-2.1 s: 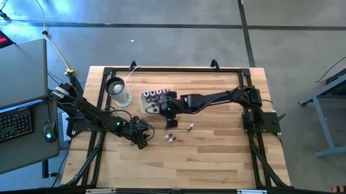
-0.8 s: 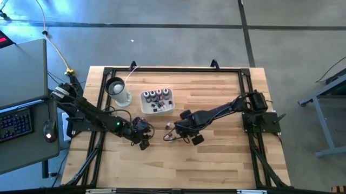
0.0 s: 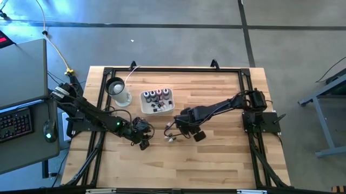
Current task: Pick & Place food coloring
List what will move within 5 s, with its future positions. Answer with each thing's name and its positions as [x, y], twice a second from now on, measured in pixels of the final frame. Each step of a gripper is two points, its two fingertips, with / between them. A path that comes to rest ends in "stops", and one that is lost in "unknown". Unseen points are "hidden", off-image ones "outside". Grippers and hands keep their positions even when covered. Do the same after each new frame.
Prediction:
robot's right gripper: [191, 130]/[189, 126] [192, 127]/[189, 124] [193, 127]/[190, 124] [193, 126]/[191, 123] [217, 116]/[219, 112] [227, 118]/[230, 115] [227, 120]/[230, 117] [228, 121]/[231, 118] [229, 121]/[230, 120] [212, 120]/[212, 120] [211, 133]/[211, 130]

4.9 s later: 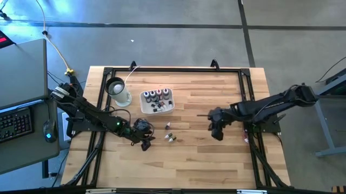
red food coloring bottle: [245, 138] [245, 138] hidden hidden hidden hidden hidden hidden [179, 113] [162, 103] [161, 101]
robot's right gripper: [208, 130]/[208, 127] [228, 143]/[230, 140] [238, 138]/[241, 135] [243, 139]/[246, 136] [246, 142]/[249, 140] [247, 142]/[249, 141] [244, 144]/[246, 142] [218, 144]/[220, 142] [178, 109]/[178, 107] [165, 104]/[166, 102] [164, 104]/[165, 100]

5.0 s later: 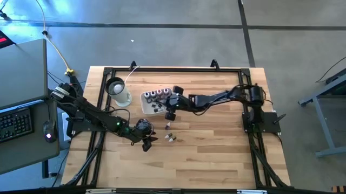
green food coloring bottle: [169, 136] [169, 136] [169, 136] [169, 136] [169, 136] [169, 135] [169, 135] [169, 136] [169, 135] [168, 129] [166, 117]
robot's left gripper: [156, 134]/[158, 139] [159, 133]/[160, 138] [165, 132]/[167, 137] [167, 134]/[169, 139] [166, 133]/[168, 138] [167, 132]/[169, 137] [167, 134]/[169, 139] [168, 137]/[169, 142] [169, 138]/[169, 139] [160, 123]/[161, 125] [154, 107]/[156, 109]
robot's right gripper: [164, 104]/[165, 100] [181, 113]/[182, 109] [182, 126]/[182, 122] [176, 132]/[177, 128] [176, 133]/[176, 129] [172, 134]/[173, 131] [174, 134]/[175, 130] [176, 135]/[177, 131] [176, 134]/[177, 131] [178, 132]/[178, 128] [176, 131]/[176, 127]

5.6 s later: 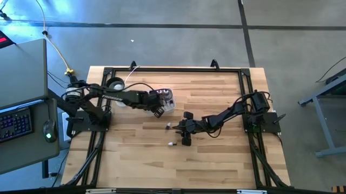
green food coloring bottle: [172, 144] [172, 144] [172, 144] [172, 144] [172, 144] [169, 137] [164, 124] [164, 116] [164, 108] [164, 103] [164, 103]
robot's left gripper: [155, 104]/[157, 106] [155, 105]/[157, 107] [155, 104]/[158, 107] [161, 105]/[164, 110] [148, 108]/[151, 115] [149, 130]/[150, 137] stops
robot's right gripper: [176, 132]/[176, 128] [169, 138]/[169, 132] [173, 143]/[172, 137] [173, 144]/[173, 138] [173, 147]/[173, 141] [172, 142]/[172, 139] [157, 113]/[157, 111] [159, 105]/[160, 101] [163, 130]/[161, 125] [168, 131]/[166, 125] [171, 131]/[169, 126]

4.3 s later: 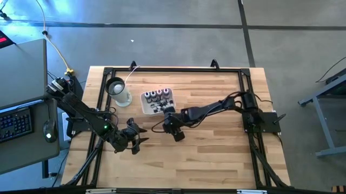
robot's left gripper: [147, 132]/[149, 138] [147, 132]/[149, 138] [147, 132]/[149, 138] [147, 132]/[149, 138] [147, 133]/[149, 139] [147, 133]/[149, 139] [148, 132]/[149, 139] [147, 133]/[149, 139] [143, 129]/[144, 135] [134, 117]/[134, 124] [138, 113]/[138, 120]
robot's right gripper: [167, 129]/[165, 123] [170, 131]/[167, 126] [171, 131]/[170, 128] [168, 132]/[168, 128] [174, 133]/[173, 127] [175, 131]/[175, 127] [156, 114]/[156, 110] [162, 104]/[163, 101] [171, 98]/[172, 93] [204, 103]/[207, 98] [218, 100]/[220, 96]

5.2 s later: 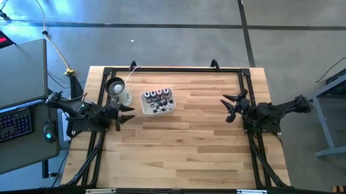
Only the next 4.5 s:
robot's right gripper: [220, 100]/[223, 95] [219, 109]/[220, 104] stops

